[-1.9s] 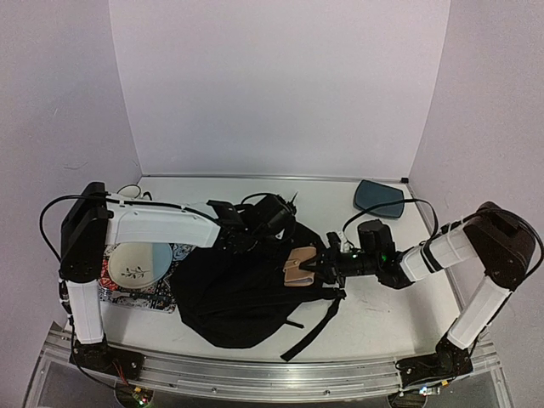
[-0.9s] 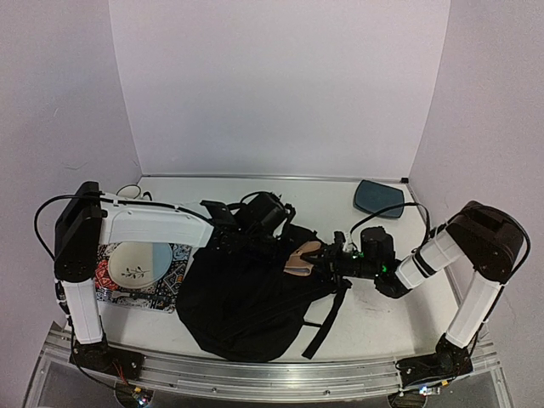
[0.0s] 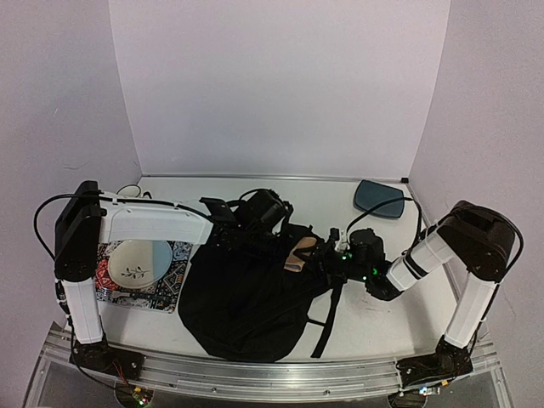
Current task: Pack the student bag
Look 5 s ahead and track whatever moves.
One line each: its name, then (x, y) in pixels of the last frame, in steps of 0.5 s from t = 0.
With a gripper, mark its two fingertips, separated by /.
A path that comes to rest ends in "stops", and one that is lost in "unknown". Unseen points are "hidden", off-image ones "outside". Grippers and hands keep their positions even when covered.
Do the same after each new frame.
tan leather wallet: (300, 254) (298, 251) (295, 244) (293, 248) (286, 246) (278, 242) hidden hidden hidden hidden hidden
left gripper: (281, 247)/(278, 251) (281, 242)/(278, 246) (277, 240)/(274, 243) (276, 239)/(273, 242) (276, 237)/(273, 241) (275, 235)/(271, 238) (273, 236)/(269, 240) (276, 234)/(273, 238) stops
right gripper: (294, 251)/(297, 257) (292, 246)/(292, 252) (294, 235)/(294, 242) (296, 250)/(298, 256) (283, 247)/(285, 252) (274, 244)/(275, 250) (271, 244)/(272, 250) (282, 241)/(284, 248) (288, 218)/(291, 223) (288, 216)/(293, 222) (289, 227)/(294, 232)

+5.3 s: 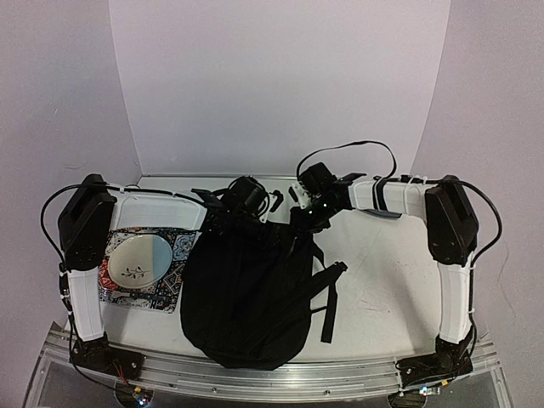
black backpack: (247, 291) (250, 290) (253, 289) (250, 288) (246, 288) (250, 284) (262, 278) (275, 271) (293, 264) (310, 258) (310, 258)
left gripper: (280, 235)/(276, 239) (283, 233)/(280, 237) (284, 230)/(281, 233) (284, 225)/(281, 228) (284, 217)/(281, 221) (276, 214)/(272, 220) (259, 227)/(255, 237) (242, 240)/(238, 255) (229, 226)/(227, 240) (188, 176)/(194, 189) (118, 153)/(124, 174)
right gripper: (293, 232)/(297, 235) (298, 231)/(300, 233) (296, 240)/(299, 243) (286, 266)/(289, 269) (276, 275)/(278, 277) (277, 265)/(281, 273) (293, 249)/(297, 261) (308, 233)/(312, 249) (338, 208)/(339, 226) (386, 183)/(385, 202) (420, 183)/(420, 209)

